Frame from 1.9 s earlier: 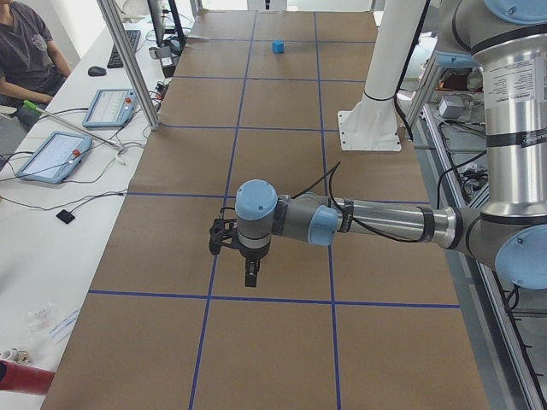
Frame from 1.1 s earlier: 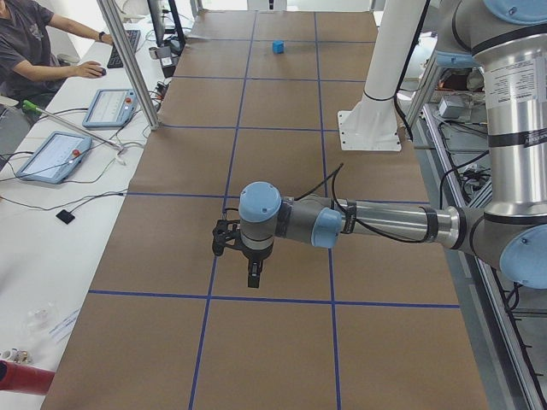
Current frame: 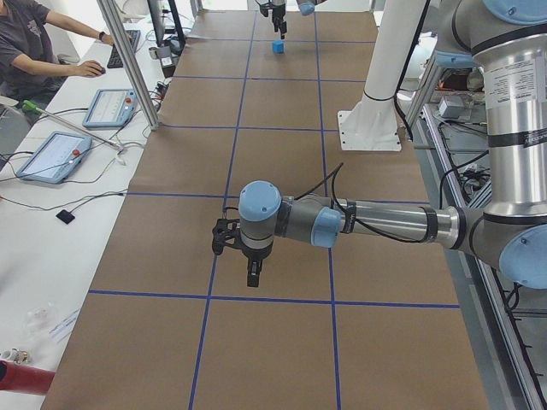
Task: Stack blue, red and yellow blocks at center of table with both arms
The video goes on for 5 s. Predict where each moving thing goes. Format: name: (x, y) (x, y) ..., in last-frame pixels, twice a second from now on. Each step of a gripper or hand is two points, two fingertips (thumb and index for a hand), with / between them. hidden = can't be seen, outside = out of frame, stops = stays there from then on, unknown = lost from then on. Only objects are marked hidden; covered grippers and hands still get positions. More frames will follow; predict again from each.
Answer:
blue block: (278, 47) (278, 47) (278, 47) (276, 43) (273, 38) (270, 43) (266, 70) (263, 98) (260, 120) stops
hand on the left: (97, 65)/(104, 70) (95, 65)/(103, 70) (94, 65)/(102, 69) (84, 73)/(91, 77) (72, 84)/(76, 88) (62, 91)/(66, 96) outside outside outside outside outside
hand on the right: (114, 46)/(121, 44) (113, 46)/(120, 44) (113, 45)/(120, 44) (101, 52)/(107, 52) (85, 62)/(91, 63) (74, 68)/(79, 70) stops
robot's right gripper: (283, 41)/(277, 34) (283, 44)/(275, 37) (281, 50)/(273, 43) (281, 52)/(275, 47) (277, 48)/(273, 45) (269, 49)/(266, 45) (262, 97)/(263, 92) (257, 121)/(259, 115) (259, 127)/(261, 121) stops

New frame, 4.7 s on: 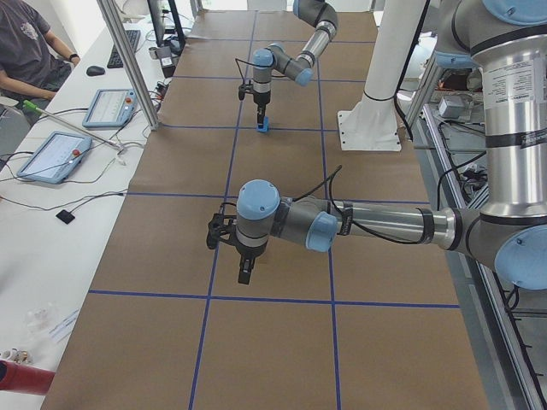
red block: hidden hidden hidden (288, 217) (288, 218) (289, 218) (288, 213) (283, 181) (277, 148) (269, 117) (266, 112)
robot's left gripper: (244, 279)/(251, 250) (244, 269)/(249, 241) (250, 238)/(254, 216) (274, 219)/(281, 199) (281, 220)/(292, 205) (281, 222)/(293, 207) (282, 225)/(293, 211) (289, 212)/(295, 202) (275, 154)/(279, 144) (260, 111)/(264, 103) (255, 113)/(259, 106)
robot's right gripper: (261, 129)/(262, 122) (259, 122)/(260, 112) (261, 87)/(262, 80) (262, 80)/(263, 73) (261, 79)/(262, 73) (261, 80)/(262, 73) (262, 80)/(262, 73) (260, 76)/(261, 69) (258, 58)/(258, 50) (260, 44)/(259, 36) (260, 42)/(260, 35)

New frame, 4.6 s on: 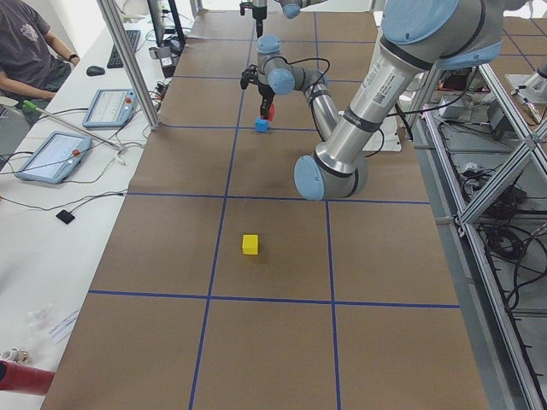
robot's left gripper: (258, 109)/(262, 101) (255, 114)/(259, 107) (258, 118)/(263, 112) (257, 120)/(262, 114) stops

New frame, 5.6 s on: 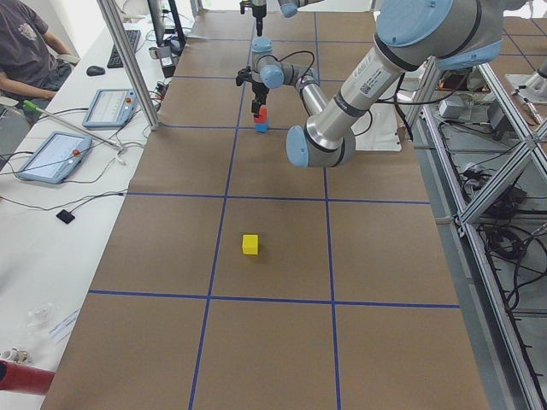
yellow block: (250, 244) (250, 244) (250, 244) (250, 244) (250, 244) (250, 244) (250, 244) (251, 238) (251, 219) (253, 196) (258, 133)
robot's left gripper: (257, 118)/(263, 106) (254, 121)/(261, 108) (244, 187)/(254, 170) (241, 241)/(249, 220) (241, 252)/(245, 230) (241, 256)/(244, 235) (241, 259)/(244, 237) (244, 256)/(245, 234) (250, 251)/(251, 236) (251, 202)/(252, 190) (262, 123)/(264, 114)

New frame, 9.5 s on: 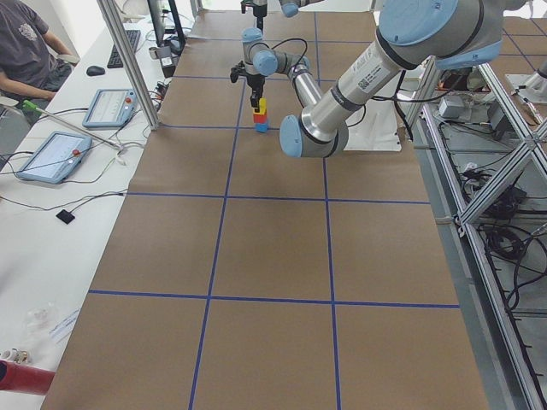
robot's left gripper: (257, 113)/(260, 106) (257, 113)/(260, 104) (259, 111)/(263, 99) (265, 136)/(272, 122) (237, 200)/(250, 183) (211, 272)/(225, 246) (212, 301)/(222, 271) (212, 302)/(222, 272) (214, 297)/(222, 266) (220, 303)/(229, 272) (219, 300)/(228, 269)
robot's right gripper: (260, 43)/(260, 35) (260, 43)/(260, 35) (260, 42)/(260, 35) (261, 41)/(261, 34) (257, 31)/(258, 24) (258, 18)/(259, 12) (259, 18)/(259, 12) stops

